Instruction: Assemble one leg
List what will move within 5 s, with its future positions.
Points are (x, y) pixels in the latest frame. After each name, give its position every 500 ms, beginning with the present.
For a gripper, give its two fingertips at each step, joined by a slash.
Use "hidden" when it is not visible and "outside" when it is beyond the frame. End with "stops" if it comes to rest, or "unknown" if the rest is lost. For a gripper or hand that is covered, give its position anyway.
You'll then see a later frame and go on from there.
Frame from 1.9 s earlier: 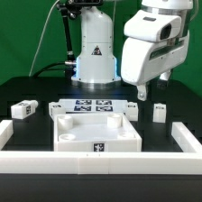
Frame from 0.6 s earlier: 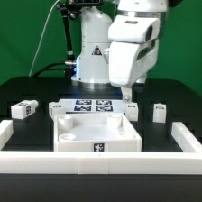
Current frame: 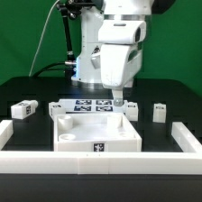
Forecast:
white square tabletop: (94, 133) (94, 133) (94, 133) (94, 133) (94, 133) (94, 133) (93, 133) (118, 135) (135, 139) (141, 141) (141, 141)
gripper: (119, 104)/(125, 96) (107, 109)/(104, 102) (104, 113)/(102, 105) (92, 125)/(90, 115) (94, 124)/(93, 119) (93, 122)/(93, 121) (93, 122)/(93, 121) (130, 123)/(130, 122) (140, 127)/(139, 126) (140, 128)/(139, 127) (141, 134)/(137, 122)

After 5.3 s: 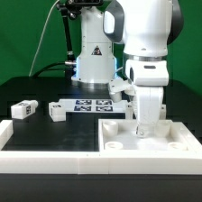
gripper: (141, 134)/(137, 122) (142, 114)/(139, 105) (142, 107)/(141, 99) (136, 105)/(150, 99) (135, 105)/(159, 102) (147, 103)/(174, 103) (145, 103)/(172, 103) (149, 101)/(175, 101) (146, 107)/(173, 107) (146, 111)/(172, 111) (150, 112)/(166, 113)

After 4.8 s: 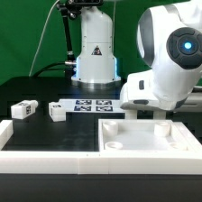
white table leg with tags: (160, 112) (159, 109) (159, 107) (160, 94) (160, 90) (160, 89) (164, 89) (165, 90) (168, 95) (174, 101) (175, 104)
gripper: (146, 112)/(170, 113) (153, 112)/(164, 112) (153, 110)/(164, 110) (154, 85)/(166, 84) (155, 92)/(167, 91) (154, 87)/(167, 86) (158, 87)/(171, 85) (157, 84)/(170, 83) (162, 95)/(176, 94) (166, 98)/(180, 97) (168, 101)/(184, 100)

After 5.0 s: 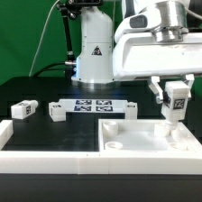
white table leg with tags: (175, 104) (180, 114) (177, 125) (177, 128) stops
gripper: (168, 101)/(184, 100) (170, 113)/(186, 112) (169, 123)/(185, 122) (166, 126)/(183, 125) (157, 129)/(190, 126) (160, 121)/(194, 118) (163, 115)/(197, 111) (159, 121)/(193, 114) (168, 120)/(186, 116) (169, 120)/(185, 117) (173, 118)/(189, 120)

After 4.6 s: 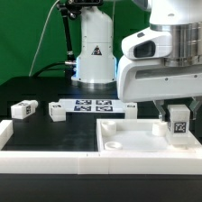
gripper: (170, 119)/(186, 118) (174, 118)/(190, 121) (180, 118)/(191, 122) (175, 116)/(196, 124) (165, 118)/outside (164, 121)/(200, 117) (171, 120)/(192, 118) (172, 119)/(189, 121) (174, 118)/(187, 123) (179, 118)/(187, 124) (171, 116)/(197, 125)

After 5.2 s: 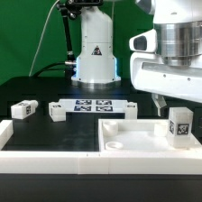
gripper: (168, 116)/(200, 124) (166, 119)/outside (169, 121)/(190, 119) (171, 121)/(188, 120) (170, 120)/(186, 123) (174, 119)/(183, 125) (174, 118)/(183, 126) (168, 118)/(199, 126) (169, 119)/outside (163, 123)/(200, 121) (173, 122)/(189, 122)

